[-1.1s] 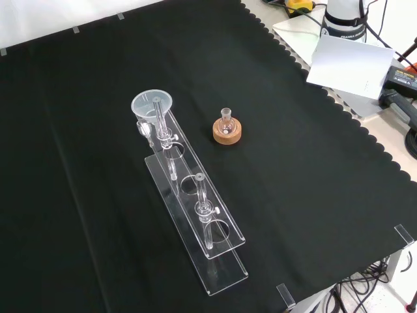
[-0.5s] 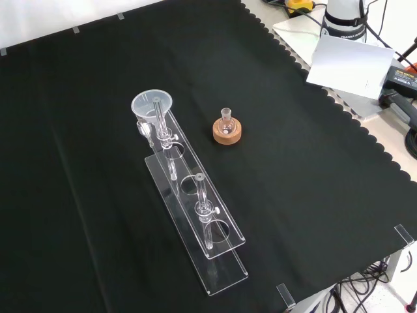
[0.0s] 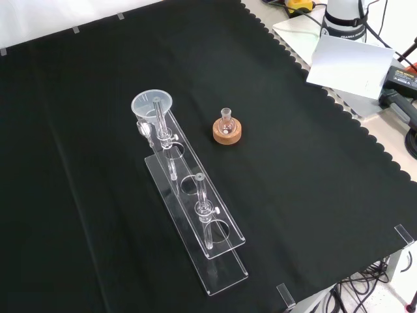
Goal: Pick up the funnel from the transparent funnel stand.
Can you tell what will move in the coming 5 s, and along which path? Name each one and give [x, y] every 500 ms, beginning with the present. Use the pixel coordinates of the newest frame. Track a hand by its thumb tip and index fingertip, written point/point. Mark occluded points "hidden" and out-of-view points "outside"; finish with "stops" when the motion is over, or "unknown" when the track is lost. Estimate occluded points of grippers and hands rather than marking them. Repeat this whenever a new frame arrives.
five-fingered robot hand: outside outside outside [173, 36]/[118, 24] [179, 61]/[117, 55] [184, 78]/[119, 77] [188, 95]/[122, 98] [186, 100]/[121, 104] [184, 106]/[119, 110] [182, 108]/[122, 114] [179, 110]/[126, 116]

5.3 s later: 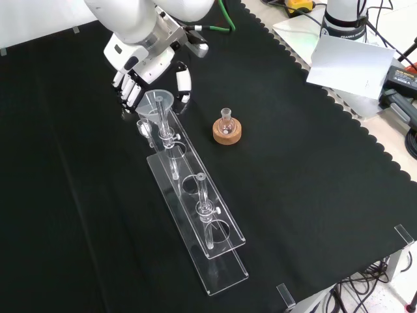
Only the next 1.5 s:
translucent plastic funnel: [154, 109] [156, 103] [157, 78] [161, 53]
five-fingered robot hand: [178, 112]/[128, 118] [179, 107]/[130, 107] [179, 87]/[128, 79] [184, 63]/[130, 50]

